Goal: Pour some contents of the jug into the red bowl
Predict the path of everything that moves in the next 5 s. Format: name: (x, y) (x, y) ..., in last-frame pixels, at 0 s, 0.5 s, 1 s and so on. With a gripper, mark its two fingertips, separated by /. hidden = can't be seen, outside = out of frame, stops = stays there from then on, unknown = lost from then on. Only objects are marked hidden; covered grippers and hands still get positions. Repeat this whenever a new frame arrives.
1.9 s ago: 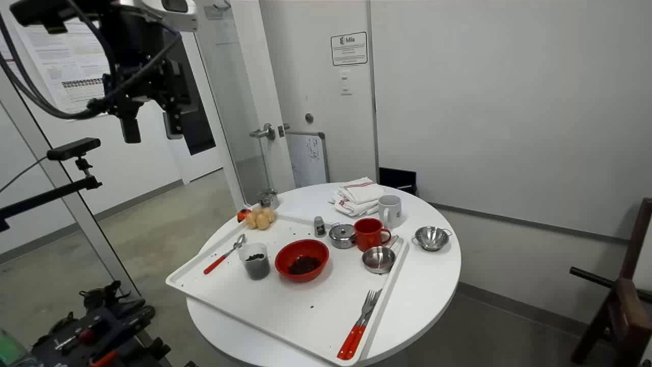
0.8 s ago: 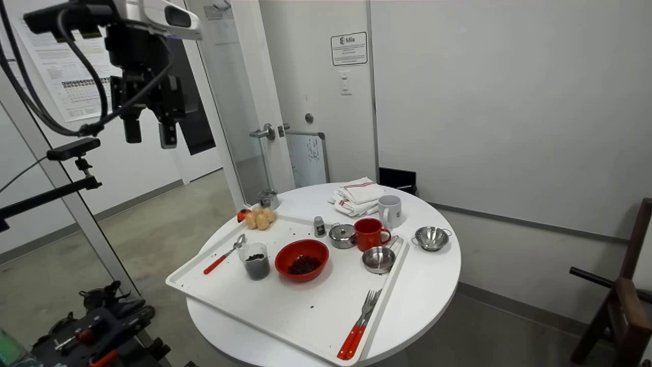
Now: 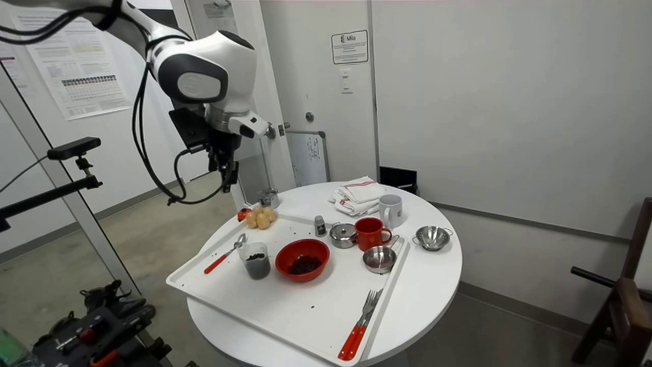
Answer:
gripper: (226, 193)/(214, 173) (227, 188)/(217, 168) (227, 191)/(229, 170) (229, 201)/(239, 181) (248, 231)/(262, 211) (250, 235)/(264, 216) (241, 239)/(258, 220) (236, 251)/(256, 234) (240, 258)/(252, 248) (244, 256)/(246, 254) (241, 257)/(248, 252)

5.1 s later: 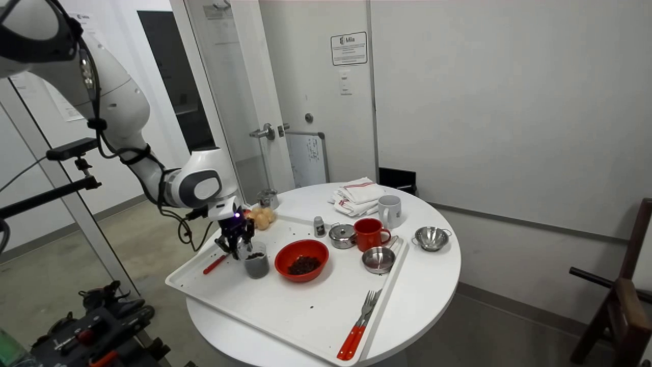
clear plastic jug: (255, 260) (255, 260) (256, 259) (262, 251) (267, 228) (279, 214) (284, 222) (277, 231) (270, 225) (263, 216) (262, 214)
gripper: (240, 258)/(250, 250) (235, 256)/(253, 240) (241, 252)/(249, 244) (246, 246)/(252, 242) (252, 220)/(257, 215) (264, 202)/(270, 198) (272, 210)/(278, 206) (263, 219)/(269, 216) (258, 214)/(263, 210) (253, 203)/(258, 198) (252, 200)/(258, 195)

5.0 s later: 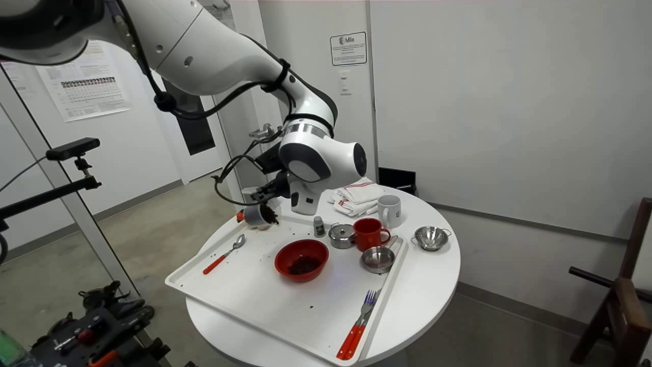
clear plastic jug: (262, 214) (254, 215) (266, 212) (266, 208) (266, 207) (267, 208) (268, 208) (273, 214) (277, 220) (266, 211) (266, 216)
gripper: (252, 200)/(258, 195) (245, 199)/(250, 195) (262, 197)/(268, 193) (262, 193)/(268, 190) (266, 188)/(272, 185) (267, 188)/(273, 185) (266, 193)/(271, 191) (274, 204)/(279, 202) (267, 209)/(271, 206) (246, 196)/(250, 192) (250, 211)/(255, 206)

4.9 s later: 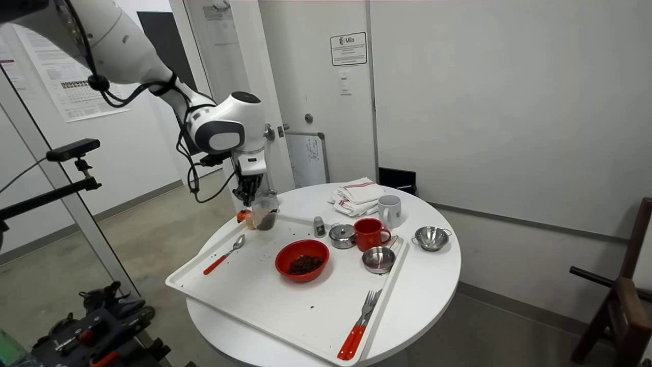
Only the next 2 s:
clear plastic jug: (264, 212) (270, 228) (268, 242) (268, 248) (268, 248)
gripper: (248, 205)/(253, 201) (255, 223)/(260, 218) (255, 239)/(259, 234) (251, 247)/(265, 234) (240, 234)/(256, 219)

